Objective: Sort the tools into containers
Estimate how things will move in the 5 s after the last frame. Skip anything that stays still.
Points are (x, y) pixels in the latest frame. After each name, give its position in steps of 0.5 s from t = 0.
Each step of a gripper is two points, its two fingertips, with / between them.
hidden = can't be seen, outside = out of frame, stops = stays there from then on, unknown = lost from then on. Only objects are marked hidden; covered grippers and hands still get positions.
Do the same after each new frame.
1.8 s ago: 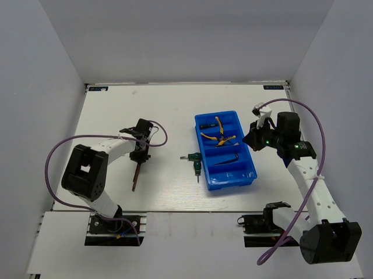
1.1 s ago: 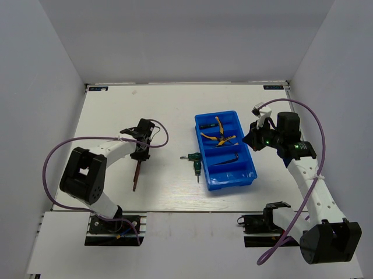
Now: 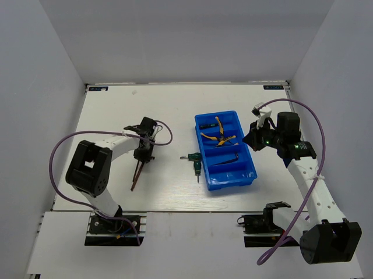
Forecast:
large brown hex key: (139, 172) (169, 153) (198, 136) (216, 146) (225, 155) (226, 160) stops
thin brown hex key: (138, 166) (138, 166) (138, 166) hidden hidden (138, 166) (138, 166) (138, 166) (143, 162) (169, 138) (214, 146)
robot's left gripper: (143, 161)/(147, 162) (156, 161)/(156, 161) (211, 122)/(211, 122) (231, 137)/(231, 137) (227, 135)/(235, 142) (188, 126)/(192, 127) (132, 157)/(141, 157) (135, 162)/(141, 162) (139, 161)/(139, 161) (162, 137)/(162, 137) (225, 137)/(225, 137)
robot's right gripper: (243, 139)/(243, 139) (241, 140)/(245, 138) (252, 135)/(252, 135) (258, 133)/(258, 133) (258, 133)/(259, 133) (255, 134)/(259, 133) (250, 137)/(254, 135) (249, 137)/(253, 136) (249, 137)/(253, 136) (250, 137)/(250, 137) (255, 135)/(255, 135)

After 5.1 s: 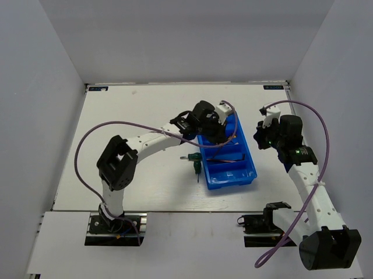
robot's left gripper: (226, 140)/(226, 140) (223, 139)/(226, 141) (224, 135)/(224, 135) (138, 140)/(155, 143) (106, 138)/(126, 134) (113, 139)/(132, 138) (113, 139)/(133, 138) (115, 138)/(134, 138) (128, 137)/(139, 139) (155, 140)/(164, 146) (182, 154)/(190, 161)
robot's right gripper: (255, 136)/(255, 136) (255, 136)/(255, 136) (244, 141)/(253, 136) (196, 150)/(198, 137) (183, 149)/(184, 139) (188, 156)/(189, 144) (193, 161)/(194, 150) (193, 161)/(194, 156) (185, 161)/(186, 157) (194, 137)/(195, 131) (234, 169)/(234, 163)

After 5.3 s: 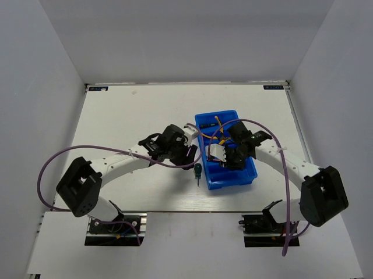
stubby green screwdriver: (198, 173) (198, 173) (198, 173) (198, 173) (198, 172) (198, 171) (198, 171) (192, 169) hidden hidden (224, 166)
robot's left gripper: (184, 159)/(193, 166) (188, 163)/(199, 167) (189, 168)/(199, 170) (188, 173)/(198, 175) (190, 173)/(200, 175) (192, 171)/(201, 172) (193, 170)/(202, 170) (188, 170)/(194, 170) (181, 165)/(186, 166) (222, 153)/(226, 157) (221, 158)/(226, 165)
robot's right gripper: (231, 169)/(230, 163) (229, 169)/(229, 156) (234, 155)/(234, 155) (238, 151)/(239, 149) (239, 151)/(240, 150) (239, 151)/(240, 150) (239, 151)/(240, 150) (239, 151)/(239, 150) (237, 153)/(241, 148) (257, 140)/(257, 140) (258, 139)/(266, 135)

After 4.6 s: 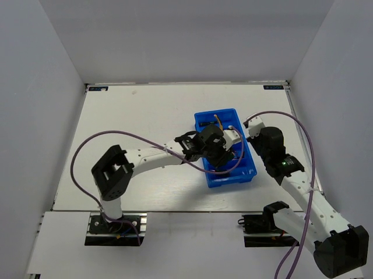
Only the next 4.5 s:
robot's left gripper: (223, 159)/(226, 163) (221, 158)/(226, 166) (209, 146)/(213, 149) (154, 145)/(170, 152) (150, 145)/(167, 152) (150, 145)/(167, 151) (150, 145)/(167, 151) (150, 145)/(167, 151) (151, 145)/(167, 151) (154, 145)/(172, 152)
robot's right gripper: (260, 138)/(260, 138) (257, 141)/(266, 136) (252, 142)/(257, 140) (237, 130)/(244, 127) (235, 126)/(242, 124) (238, 124)/(240, 124) (242, 124)/(243, 124) (246, 124)/(248, 124) (239, 124)/(252, 125) (246, 125)/(264, 122)

